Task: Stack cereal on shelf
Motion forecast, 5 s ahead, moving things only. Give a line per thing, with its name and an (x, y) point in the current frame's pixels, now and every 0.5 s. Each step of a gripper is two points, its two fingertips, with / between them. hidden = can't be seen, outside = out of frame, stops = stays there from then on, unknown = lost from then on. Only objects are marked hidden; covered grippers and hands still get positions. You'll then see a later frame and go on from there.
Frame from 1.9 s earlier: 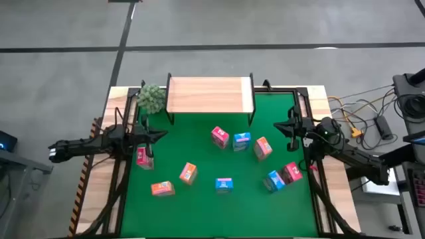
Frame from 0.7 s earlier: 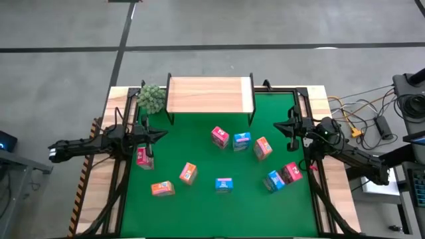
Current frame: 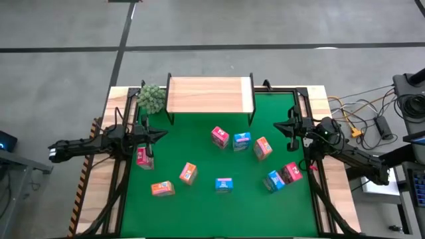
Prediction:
robot's left gripper: (168, 132)/(168, 132) (168, 132)/(168, 132) (168, 132)/(168, 132) (168, 132)/(168, 132) (168, 132)/(168, 132) (168, 132)/(168, 132) (150, 120)/(150, 120) (134, 128)/(134, 128) (148, 122)/(148, 122) (178, 117)/(178, 117) (179, 116)/(179, 116)
robot's right gripper: (269, 126)/(269, 126) (269, 126)/(269, 126) (269, 126)/(269, 126) (269, 126)/(269, 126) (269, 126)/(269, 126) (269, 126)/(269, 126) (270, 120)/(270, 120) (262, 108)/(262, 108) (248, 103)/(248, 103) (241, 104)/(241, 104) (238, 119)/(238, 119)

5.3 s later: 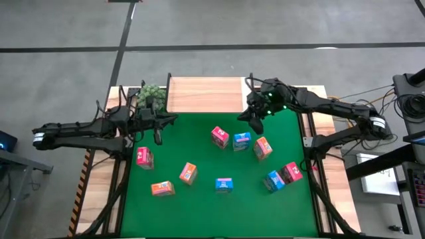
robot's right gripper: (236, 119)/(236, 119) (226, 128)/(226, 128) (228, 137)/(228, 137) (213, 132)/(213, 132) (218, 125)/(218, 125) (218, 129)/(219, 128) (216, 137)/(222, 129) stops

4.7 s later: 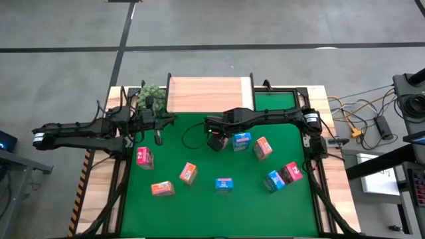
pink cereal box: (220, 137) (220, 137) (220, 137) (220, 137) (218, 137) (213, 135) (207, 115) (206, 98) (208, 91) (209, 86) (209, 86)
robot's right gripper: (217, 138)/(224, 129) (218, 138)/(223, 131) (218, 137)/(223, 131) (218, 137)/(222, 132) (218, 137)/(221, 132) (215, 136)/(219, 131) (210, 112)/(213, 107) (206, 81)/(210, 76) (210, 84)/(213, 79) (208, 86)/(214, 77) (206, 80)/(210, 73)

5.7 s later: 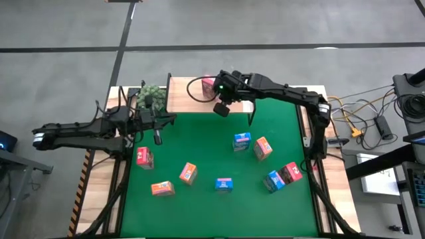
pink cereal box: (210, 86) (202, 84) (194, 82) (188, 80) (188, 79) (188, 78) (189, 77) (190, 76) (187, 76) (184, 77) (183, 77)
robot's right gripper: (222, 95)/(222, 95) (216, 87)/(216, 87) (201, 81)/(201, 80) (198, 81)/(199, 81) (190, 92)/(190, 92) (191, 80)/(192, 80) (195, 85)/(195, 85) (201, 73)/(202, 73) (195, 78)/(195, 77) stops

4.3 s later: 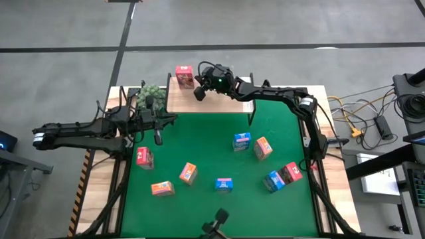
robot's left gripper: (178, 115)/(178, 115) (178, 115)/(178, 115) (178, 115)/(178, 115) (178, 115)/(178, 115) (178, 115)/(178, 115) (179, 116)/(179, 116) (186, 127)/(186, 127) (190, 145)/(190, 145) (189, 170)/(191, 171) (184, 172)/(193, 176) (184, 170)/(194, 174)
robot's right gripper: (195, 77)/(195, 77) (195, 78)/(195, 78) (192, 78)/(192, 77) (191, 83)/(191, 83) (195, 87)/(195, 87) (208, 115)/(208, 115) (226, 122)/(226, 122) (237, 123)/(237, 123) (247, 122)/(247, 122) stops

